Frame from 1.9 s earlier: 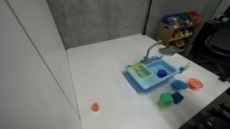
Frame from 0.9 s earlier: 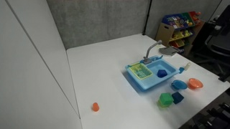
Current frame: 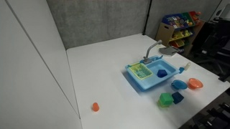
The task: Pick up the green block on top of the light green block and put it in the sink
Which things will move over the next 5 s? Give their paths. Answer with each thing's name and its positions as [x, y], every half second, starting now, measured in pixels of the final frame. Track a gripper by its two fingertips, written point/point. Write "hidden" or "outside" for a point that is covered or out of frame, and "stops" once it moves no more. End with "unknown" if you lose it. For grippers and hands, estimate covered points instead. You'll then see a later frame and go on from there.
green block: [166, 99] [166, 99] [166, 99] [166, 99] [166, 99] [166, 99] [166, 99] [167, 99] [169, 97] [170, 89] [172, 80]
gripper: [212, 56]/[203, 58] [205, 66]/[195, 69] [193, 75]/[184, 80] [189, 84]/[178, 89] [183, 91]/[172, 95] [176, 95]/[165, 99] [173, 97]/[162, 101] [170, 98]/[163, 100] [172, 97]/[166, 99] [173, 89]/[167, 91] [175, 80]/[168, 81]

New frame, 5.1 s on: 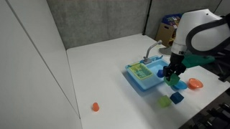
green block: [172, 79] [174, 69] [176, 61] [178, 54] [180, 47] [175, 50] [172, 53] [172, 53] [171, 53] [171, 58] [169, 63]
gripper: [175, 79]/[168, 80] [177, 70]/[170, 71] [182, 56]/[175, 58] [187, 46]/[180, 48] [185, 47]/[178, 48] [177, 50]/[171, 51] [175, 53]/[169, 54] [175, 54]/[169, 54] [174, 54]/[168, 54] [173, 59]/[168, 59] [172, 64]/[167, 64]

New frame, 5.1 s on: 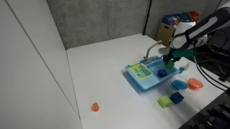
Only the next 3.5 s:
green block: [169, 64] [168, 68] [167, 71] stops
gripper: [172, 64]/[166, 65] [173, 65]/[165, 66] [176, 62]/[166, 63] [179, 56]/[168, 57] [183, 50]/[172, 52] [189, 43]/[177, 45] [202, 38]/[189, 39] [218, 29]/[206, 32]

